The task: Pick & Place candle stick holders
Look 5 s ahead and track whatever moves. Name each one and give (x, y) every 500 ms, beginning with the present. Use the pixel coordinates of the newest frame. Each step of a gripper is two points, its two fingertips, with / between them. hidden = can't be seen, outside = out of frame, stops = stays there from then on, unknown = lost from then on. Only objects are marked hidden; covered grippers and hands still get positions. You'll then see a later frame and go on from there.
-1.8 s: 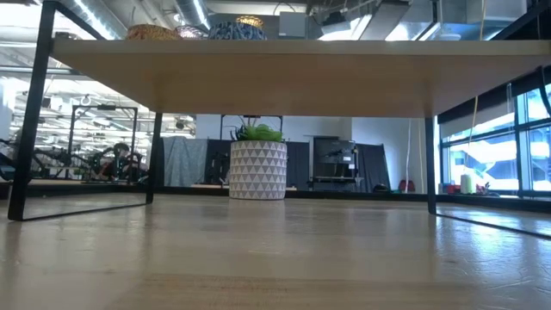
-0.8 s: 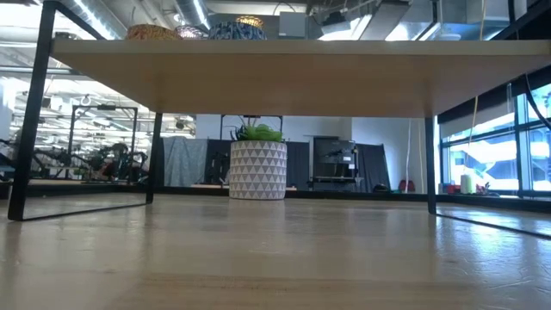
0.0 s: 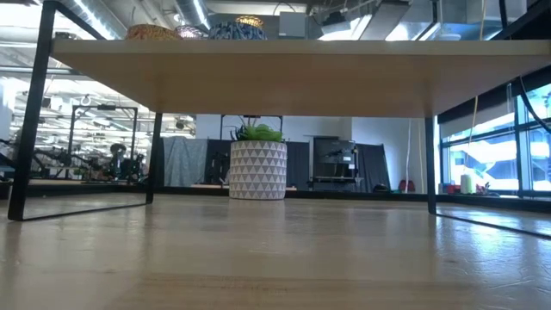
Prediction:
light blue patterned candle holder: hidden hidden hidden hidden hidden (329, 0) (314, 22) (310, 15) (307, 7) (315, 12) (323, 17)
robot's right gripper: outside outside outside outside outside outside/(321, 2) (302, 21)/(309, 46) outside/(294, 24) outside/(298, 27) (294, 5)/(300, 33) (307, 18)/(318, 46)

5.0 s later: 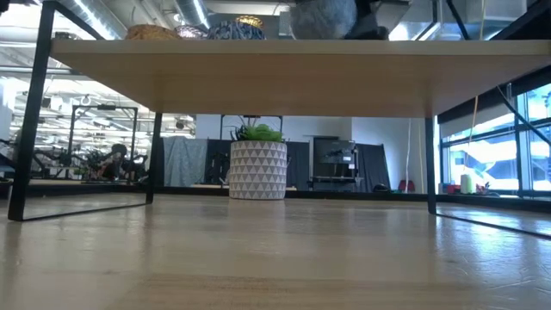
light blue patterned candle holder: (323, 17) (327, 27) (331, 37) (326, 41) (320, 45) (317, 47) (317, 47) (317, 47) (316, 46) (316, 40) (316, 36)
robot's right gripper: (307, 18)/(318, 46) (311, 41)/(324, 69) (311, 34)/(329, 75) (314, 44)/(332, 78) outside (328, 28)/(329, 38) (315, 44)/(315, 44) (310, 56)/(310, 56) (311, 71)/(311, 71) (317, 64)/(317, 64) (311, 49)/(311, 49)

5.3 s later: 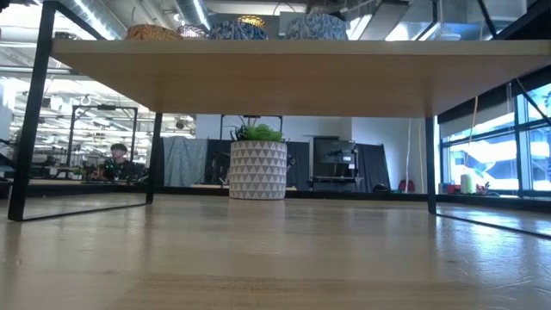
light blue patterned candle holder: (316, 36) (322, 37) (327, 38) (333, 40) (338, 40) stops
robot's right gripper: outside outside (281, 24)/(281, 24) (287, 32)/(287, 32) outside outside outside outside outside outside outside

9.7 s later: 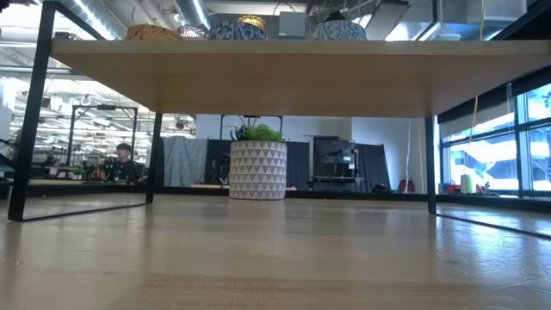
pink ribbed glass candle holder: hidden (354, 9) (332, 15) (326, 16) (325, 18) (328, 23) (333, 24) (337, 27) (333, 30) stops
robot's right gripper: outside outside (344, 26)/(345, 28) (339, 38)/(340, 40) (336, 39)/(337, 41) (337, 34)/(338, 37) (335, 32)/(336, 35) (338, 36)/(339, 39) (328, 34)/(331, 43) (326, 34)/(329, 43) (323, 28)/(325, 37)

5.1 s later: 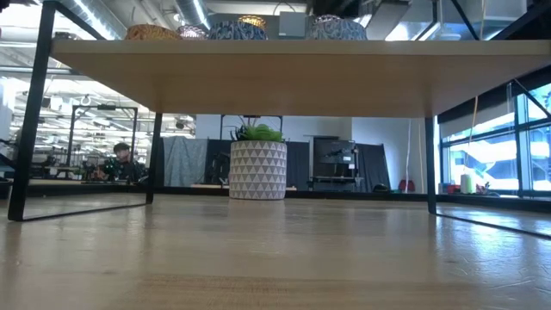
robot's right gripper: (319, 15)/(321, 25) outside (341, 23)/(341, 23) (338, 18)/(338, 18) (338, 24)/(338, 24) (345, 22)/(345, 22) (336, 25)/(336, 25) outside outside outside (361, 8)/(361, 8)

